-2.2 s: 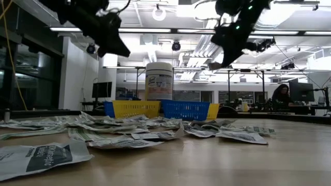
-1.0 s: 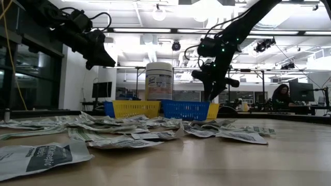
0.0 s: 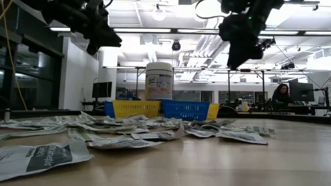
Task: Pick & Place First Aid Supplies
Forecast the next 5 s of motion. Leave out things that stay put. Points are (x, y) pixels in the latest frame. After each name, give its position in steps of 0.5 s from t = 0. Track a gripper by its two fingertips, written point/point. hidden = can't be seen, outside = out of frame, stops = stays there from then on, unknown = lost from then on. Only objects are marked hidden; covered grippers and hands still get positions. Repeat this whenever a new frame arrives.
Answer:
white printed wipe packet: (259, 130) (259, 130) (259, 130) (260, 125) (261, 120) (242, 90) (218, 53) (203, 31) hidden hidden hidden
robot's left gripper: (121, 45)/(122, 41) (123, 37)/(124, 32) (122, 32)/(122, 26) (122, 32)/(122, 26) (121, 32)/(121, 27) (121, 32)/(122, 27) (129, 23)/(129, 17) (149, 18)/(148, 10) outside outside outside
robot's right gripper: (229, 66)/(232, 70) (259, 86)/(257, 90) (256, 98)/(253, 100) (260, 132)/(258, 130) (268, 142)/(268, 141) (264, 123)/(264, 123) (216, 65)/(216, 65) (192, 33)/(192, 33) (177, 6)/(177, 6) outside outside

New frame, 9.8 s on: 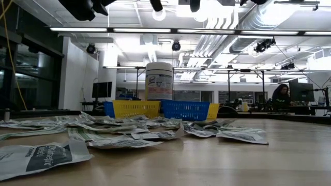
white printed wipe packet: hidden hidden (169, 45) (148, 73) (141, 89) (139, 99) hidden hidden hidden hidden hidden
robot's left gripper: outside outside (178, 34)/(178, 34) (145, 73)/(145, 73) (137, 91)/(137, 91) (134, 98)/(140, 92) (134, 78)/(140, 70) (127, 45)/(130, 35) (124, 29)/(124, 17) (123, 27)/(123, 14) (123, 27)/(122, 14)
robot's right gripper: outside outside outside outside outside/(208, 1) outside/(209, 5) (205, 4)/(209, 14) (242, 31)/(252, 43) (306, 41)/(330, 57) outside outside

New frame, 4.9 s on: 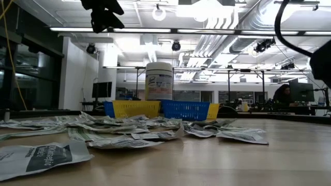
long wrapped adhesive bandage: hidden hidden hidden (311, 119) (219, 54) (198, 13) (189, 3) (180, 4) (178, 6) (171, 27) (159, 53)
robot's left gripper: (123, 27)/(122, 14) (122, 27)/(122, 13) (121, 28)/(120, 15) (121, 27)/(120, 14) (135, 24)/(136, 10) (171, 11)/outside (175, 12)/outside (175, 10)/(177, 1) (176, 6)/(176, 6) (174, 12)/(174, 12) (151, 52)/(151, 52)
robot's right gripper: outside outside outside outside (236, 55)/(236, 55) (208, 17)/(208, 17) (198, 5)/(198, 5) (190, 9)/(190, 9) (189, 8)/(189, 8) (189, 3)/(192, 8) outside/(206, 7)

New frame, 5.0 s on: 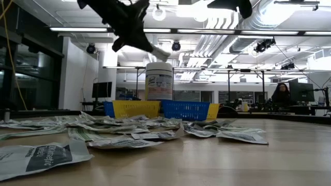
long wrapped adhesive bandage: (159, 53) (142, 84) (140, 92) hidden hidden hidden hidden hidden hidden hidden hidden
robot's left gripper: (151, 52)/(151, 52) (135, 81)/(135, 81) (134, 88)/(134, 88) (133, 93)/(138, 90) (136, 77)/(140, 72) (134, 62)/(136, 54) (133, 57)/(135, 47) (133, 57)/(136, 47) stops
robot's right gripper: outside/(206, 7) (204, 1)/(208, 8) (204, 2)/(208, 9) (206, 7)/(210, 14) (214, 25)/(217, 33) (238, 51)/(236, 61) (242, 95)/(234, 95) (242, 121)/(230, 115) (237, 118)/(224, 111) (233, 126)/(221, 117) (231, 124)/(223, 119)

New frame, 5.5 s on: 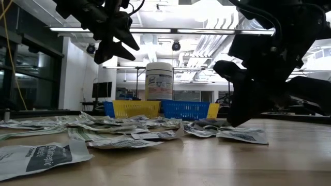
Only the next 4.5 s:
small square white packet: (219, 123) (210, 89) (210, 60) (227, 49) (222, 54) (209, 50) (189, 49) (173, 41) (164, 32) (161, 31)
robot's left gripper: (134, 58)/(138, 49) (135, 58)/(139, 49) (136, 57)/(140, 48) (137, 61)/(142, 54) (137, 55)/(142, 53) (141, 57)/(145, 54) (153, 40)/(155, 31) (155, 37)/(158, 27) stops
robot's right gripper: (231, 126)/(229, 125) (219, 105)/(219, 105) (221, 59)/(221, 59) (238, 46)/(238, 46) (230, 54)/(230, 54) (218, 50)/(218, 50) (194, 50)/(194, 50) (179, 45)/(179, 45) (170, 34)/(170, 34) (169, 34)/(169, 34)

